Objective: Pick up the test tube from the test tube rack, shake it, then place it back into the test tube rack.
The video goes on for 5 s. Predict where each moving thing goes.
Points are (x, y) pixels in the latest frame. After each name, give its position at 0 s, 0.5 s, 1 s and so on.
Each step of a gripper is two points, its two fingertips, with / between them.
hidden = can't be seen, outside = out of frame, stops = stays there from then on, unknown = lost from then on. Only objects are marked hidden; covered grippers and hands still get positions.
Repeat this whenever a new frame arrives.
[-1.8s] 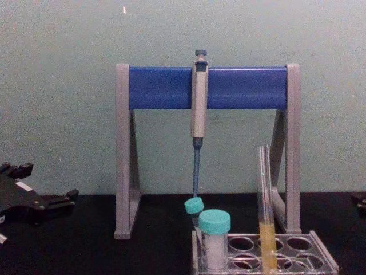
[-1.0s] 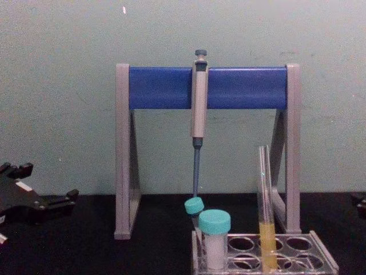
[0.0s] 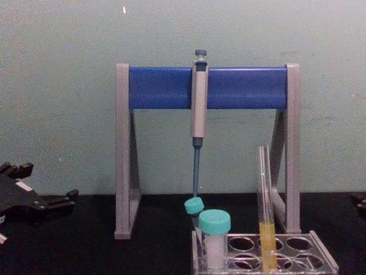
glass test tube with yellow liquid: (266, 211) (266, 211) (266, 211) (266, 211) (266, 211) (266, 211) (266, 211) (266, 211) (265, 211) (264, 210) (265, 202)
robot's right gripper: (356, 197)/outside (356, 195)/outside (335, 190)/outside (295, 197)/(334, 181) (254, 194)/(290, 181) (236, 196)/(271, 183) (234, 198)/(270, 184) (239, 195)/(265, 185) (248, 192)/(259, 188) (250, 191)/(258, 188) (254, 181)/(262, 177)

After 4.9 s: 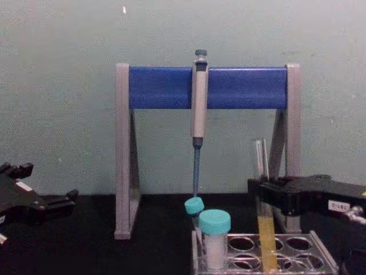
glass test tube with yellow liquid: (264, 207) (268, 181) (271, 155) (278, 136) (289, 143) (266, 150) (265, 141) (282, 144) (289, 160) (285, 156) (281, 153)
robot's right gripper: (252, 184)/(260, 181) (258, 155)/(267, 151) (263, 112)/(272, 108) (268, 109)/(277, 106) (286, 120)/(295, 116) (251, 121)/(260, 119) (259, 116)/(268, 114) (275, 119)/(284, 116) (280, 132)/(289, 129) (245, 129)/(254, 127) (255, 121)/(264, 119)

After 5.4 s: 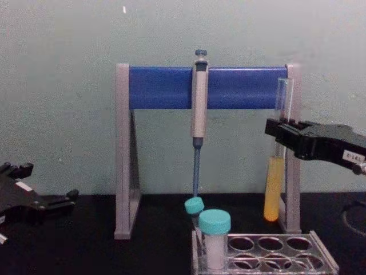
glass test tube with yellow liquid: (278, 150) (288, 151) (299, 156) (276, 160) (259, 149) (274, 145) (277, 145) (278, 147) (281, 154) (283, 168) (279, 169)
robot's right gripper: (271, 124)/(280, 123) (279, 124)/(288, 122) (295, 130)/(304, 127) (263, 133)/(272, 130) (250, 121)/(259, 119) (268, 121)/(277, 119) (269, 120)/(278, 118) (268, 112)/(276, 109) (273, 128)/(282, 125) (274, 140)/(283, 137) (269, 142)/(278, 139)

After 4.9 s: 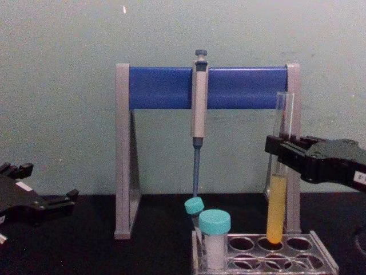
glass test tube with yellow liquid: (280, 168) (276, 175) (275, 186) (274, 198) (273, 210) (273, 212) (267, 212) stops
robot's right gripper: (271, 141)/(280, 138) (267, 149)/(276, 146) (265, 167)/(274, 164) (266, 180)/(274, 177) (265, 191)/(274, 187) (264, 193)/(272, 189) (260, 193)/(274, 188) (250, 197)/(282, 185) (250, 198)/(288, 183) (309, 184)/(352, 176) (350, 219)/outside

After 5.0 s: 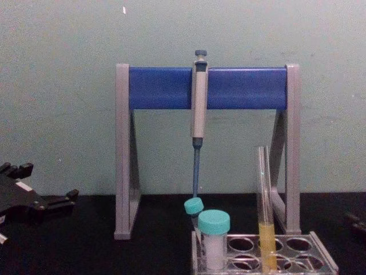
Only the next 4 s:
robot's right gripper: (350, 219)/outside (345, 247)/outside stops

